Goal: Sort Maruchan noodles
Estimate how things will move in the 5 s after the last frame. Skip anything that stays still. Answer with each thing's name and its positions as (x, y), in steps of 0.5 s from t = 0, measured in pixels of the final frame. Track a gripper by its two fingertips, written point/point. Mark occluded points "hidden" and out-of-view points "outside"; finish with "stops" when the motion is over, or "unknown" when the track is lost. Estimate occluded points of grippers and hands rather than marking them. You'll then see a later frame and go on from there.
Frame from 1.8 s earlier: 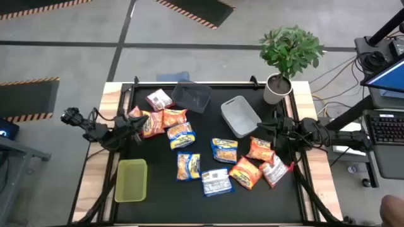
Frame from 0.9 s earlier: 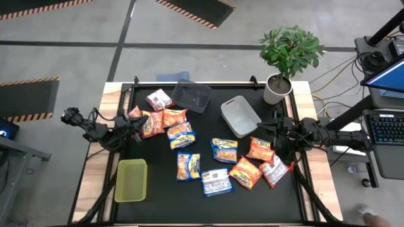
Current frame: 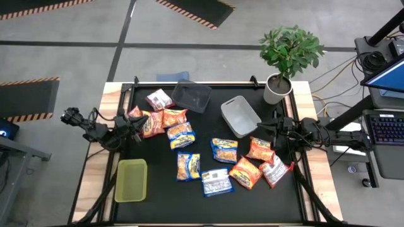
left gripper: (148, 117)/(147, 115) (148, 117)/(147, 115) (148, 117)/(147, 115) (148, 117)/(147, 115) (148, 117)/(147, 115) (150, 117)/(148, 116) (156, 118)/(155, 117) (161, 117)/(160, 115) (163, 113)/(161, 109) (162, 129)/(159, 114) (154, 130)/(154, 113)
right gripper: (257, 125)/(258, 124) (257, 125)/(258, 124) (257, 125)/(258, 124) (257, 125)/(258, 124) (257, 125)/(258, 124) (258, 124)/(259, 122) (266, 116)/(267, 114) (270, 108)/(272, 106) (263, 101)/(264, 100) (260, 101)/(261, 99) (258, 102)/(259, 100)

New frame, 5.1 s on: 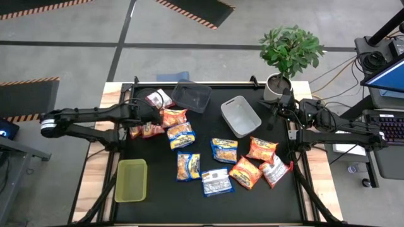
left gripper: (153, 131)/(153, 113) (153, 130)/(153, 115) (153, 126)/(153, 119) (155, 123)/(155, 120) (159, 118)/(159, 115) (156, 123)/(156, 113) (156, 126)/(156, 112) (155, 128)/(155, 112) (153, 128)/(153, 115) (155, 124)/(155, 120) (157, 121)/(157, 118)

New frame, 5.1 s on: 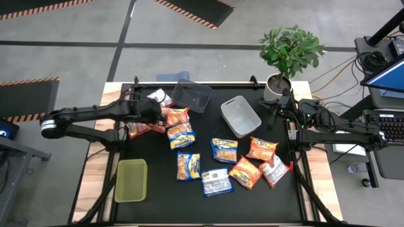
red noodle packet: (158, 119) (161, 143) (143, 168) (135, 165) (134, 163) (133, 163) (131, 161) (130, 161) stops
left gripper: (158, 120)/(158, 117) (158, 144)/(160, 141) (140, 169)/(143, 168) (131, 166)/(134, 165) (130, 164)/(133, 163) (128, 164)/(131, 163) (127, 163)/(130, 161) (126, 163)/(129, 162) (125, 164)/(130, 163) (125, 166)/(130, 163) (122, 168)/(134, 162)

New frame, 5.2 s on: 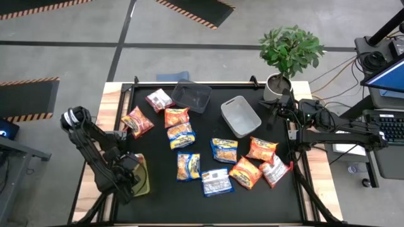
left gripper: (121, 169)/(136, 161) (127, 172)/(144, 162) (150, 168)/(161, 155) (176, 153)/(177, 143) (185, 143)/(184, 140) (190, 139)/(189, 137) (193, 137)/(193, 135) (197, 145)/(197, 143) (202, 149)/(202, 147) (208, 151)/(208, 149) (216, 151)/(217, 149)
right gripper: (258, 102)/(259, 100) (258, 102)/(259, 100) (251, 105)/(252, 103) (240, 109)/(240, 107) (234, 113)/(235, 112) (230, 122)/(230, 120) (224, 133)/(223, 129) (219, 158)/(216, 148) (224, 167)/(220, 153) (230, 172)/(225, 153) (233, 169)/(229, 151)

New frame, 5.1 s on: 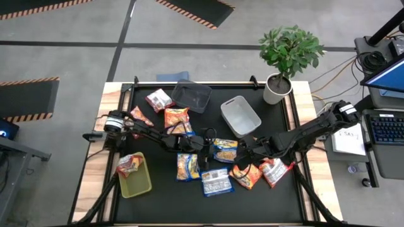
blue and yellow noodle packet: (225, 151) (224, 149) (221, 148) (220, 148) (219, 148) (219, 147) (217, 146) (214, 144) (213, 139) (222, 122) (235, 111)
left gripper: (218, 151)/(218, 149) (218, 149)/(219, 147) (215, 149)/(216, 147) (215, 149)/(216, 147) (214, 148)/(214, 146) (212, 147)/(213, 145) (208, 144)/(208, 142) (193, 135)/(193, 133) (184, 129)/(184, 127) (181, 124)/(181, 122) (183, 124)/(183, 123)
right gripper: (234, 169)/(230, 150) (236, 165)/(233, 146) (232, 159)/(232, 142) (223, 151)/(223, 147) (222, 150)/(221, 146) (220, 148)/(220, 145) (218, 147)/(218, 144) (215, 145)/(215, 143) (215, 139)/(215, 137) (223, 124)/(225, 121) (235, 112)/(237, 110)

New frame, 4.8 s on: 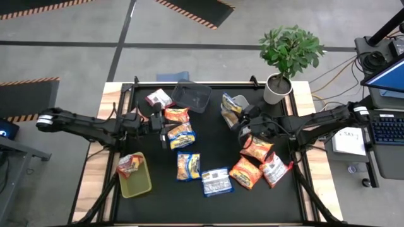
blue and yellow noodle packet: (232, 111) (240, 110) (249, 112) (248, 117) (247, 119) (246, 122) stops
left gripper: (182, 124)/(182, 122) (183, 125)/(183, 123) (184, 125)/(184, 123) (175, 119)/(175, 117) (174, 119)/(174, 117) (174, 119)/(174, 117) (175, 120)/(175, 118) (176, 120)/(176, 119) (176, 121)/(176, 119) (177, 123)/(177, 121) (179, 124)/(179, 122)
right gripper: (232, 113)/(234, 111) (240, 112)/(241, 109) (249, 113)/(249, 110) (247, 118)/(248, 115) (246, 120)/(247, 118) (245, 123)/(246, 120) (244, 125)/(246, 120) (244, 128)/(247, 117) (242, 129)/(246, 115) (238, 129)/(240, 117) (229, 125)/(229, 122)

